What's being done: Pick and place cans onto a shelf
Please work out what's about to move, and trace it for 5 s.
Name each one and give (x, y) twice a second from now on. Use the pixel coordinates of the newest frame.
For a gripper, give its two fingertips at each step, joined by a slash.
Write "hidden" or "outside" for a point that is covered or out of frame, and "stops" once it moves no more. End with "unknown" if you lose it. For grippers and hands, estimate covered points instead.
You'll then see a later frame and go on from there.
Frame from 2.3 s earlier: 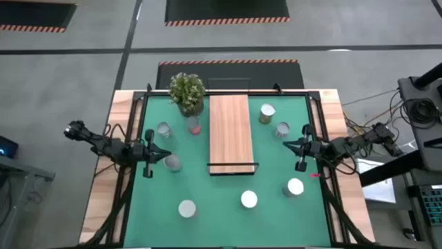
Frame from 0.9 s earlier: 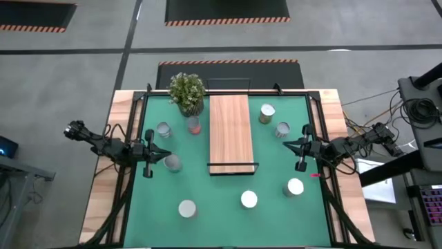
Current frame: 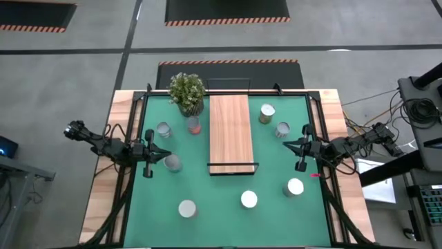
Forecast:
robot's left gripper: (171, 154)/(171, 154) (168, 150)/(168, 150) (157, 140)/(157, 140) (157, 138)/(157, 138) (182, 139)/(182, 139) (196, 145)/(196, 145) (200, 135)/(200, 135) (198, 125)/(199, 129) (195, 119)/(200, 131) (191, 118)/(200, 126) (190, 119)/(199, 127)
robot's right gripper: (280, 146)/(280, 146) (281, 146)/(281, 146) (283, 142)/(283, 142) (295, 130)/(295, 130) (297, 126)/(297, 126) (291, 128)/(291, 128) (289, 130)/(289, 130) stops

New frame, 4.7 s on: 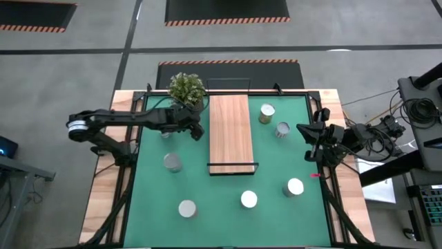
red can: hidden hidden hidden hidden hidden (194, 125) (194, 125) (194, 125) hidden (204, 139) (218, 140)
robot's left gripper: (190, 118)/(199, 126) (190, 119)/(199, 127) (188, 120)/(198, 127) (189, 119)/(198, 126) (188, 119)/(199, 126) (187, 117)/(200, 127) (188, 117)/(201, 126) (190, 118)/(199, 125) (187, 122)/(195, 130) (204, 128)/(208, 141) (218, 131)/(220, 143)

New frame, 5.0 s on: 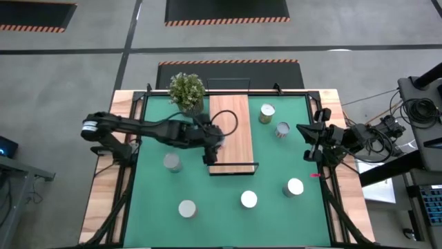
red can: (218, 140) (218, 125) stops
robot's left gripper: (218, 131)/(220, 143) (217, 115)/(222, 126) (215, 117)/(220, 128) (221, 121)/(223, 133) (220, 119)/(222, 132) (220, 120)/(222, 133) (219, 120)/(222, 133) (220, 119)/(222, 133) (219, 114)/(222, 131) (218, 123)/(221, 142) (196, 116)/(203, 133)
robot's right gripper: (288, 131)/(288, 131) (288, 131)/(288, 131) (288, 131)/(288, 131) (288, 131)/(288, 131) (288, 131)/(288, 131) (288, 131)/(288, 131) (288, 131)/(288, 131) (288, 131)/(288, 131) (288, 131)/(288, 131) (287, 130)/(287, 130) (268, 133)/(268, 133)

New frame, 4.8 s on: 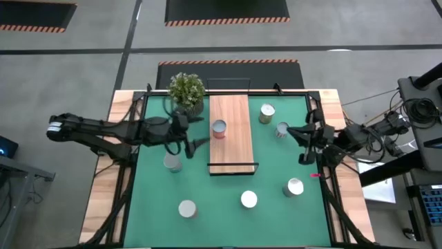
robot's left gripper: (203, 119)/(210, 137) (192, 115)/(199, 131) stops
robot's right gripper: (277, 134)/(277, 134) (269, 125)/(269, 125) (273, 112)/(273, 112) (274, 106)/(275, 105) (263, 109)/(273, 104) (260, 111)/(272, 104) (261, 105)/(275, 100) (259, 109)/(272, 103) (259, 108)/(272, 102) (259, 111)/(272, 106) (261, 111)/(271, 108)

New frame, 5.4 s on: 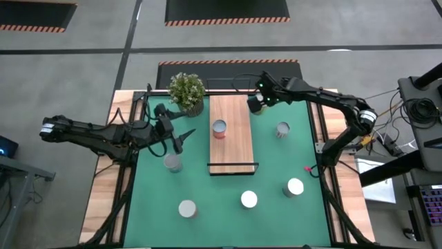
olive-gold can: (259, 104) (243, 104) (230, 98) (224, 98) (224, 100) (224, 101) (224, 101) (221, 100) (217, 99) stops
robot's left gripper: (188, 114)/(195, 128) (187, 112)/(194, 126) (180, 109)/(187, 124) (180, 110)/(187, 124) (180, 110)/(187, 125) (180, 110)/(187, 125) (180, 110)/(187, 125) (180, 110)/(187, 125) (180, 110)/(187, 125) (180, 111)/(187, 125) (183, 113)/(189, 127)
robot's right gripper: (253, 104)/(264, 99) (238, 103)/(249, 98) (226, 98)/(235, 92) (219, 99)/(228, 92) (218, 100)/(229, 92) (226, 96)/(236, 86) (236, 102)/(238, 99) (229, 98)/(229, 98) (224, 97)/(225, 97) (234, 102)/(234, 102) (256, 128)/(256, 128)

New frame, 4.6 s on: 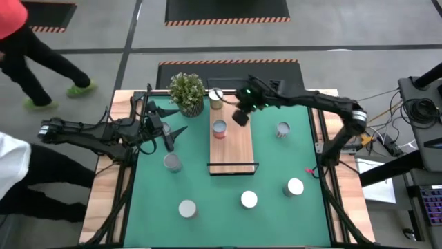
small silver can: (282, 130) (282, 130) hidden (282, 130) (281, 130) (280, 131) (271, 128) (259, 128) (240, 137) (234, 143) (233, 144)
robot's right gripper: (237, 107)/(237, 107) (263, 130)/(263, 129) (285, 127)/(285, 126) (281, 125)/(289, 122) (275, 129)/(289, 123) (276, 130)/(287, 125) (274, 127)/(285, 123) (255, 129)/(263, 122) (237, 143)/(241, 132) (231, 149)/(234, 138) (231, 150)/(234, 139)

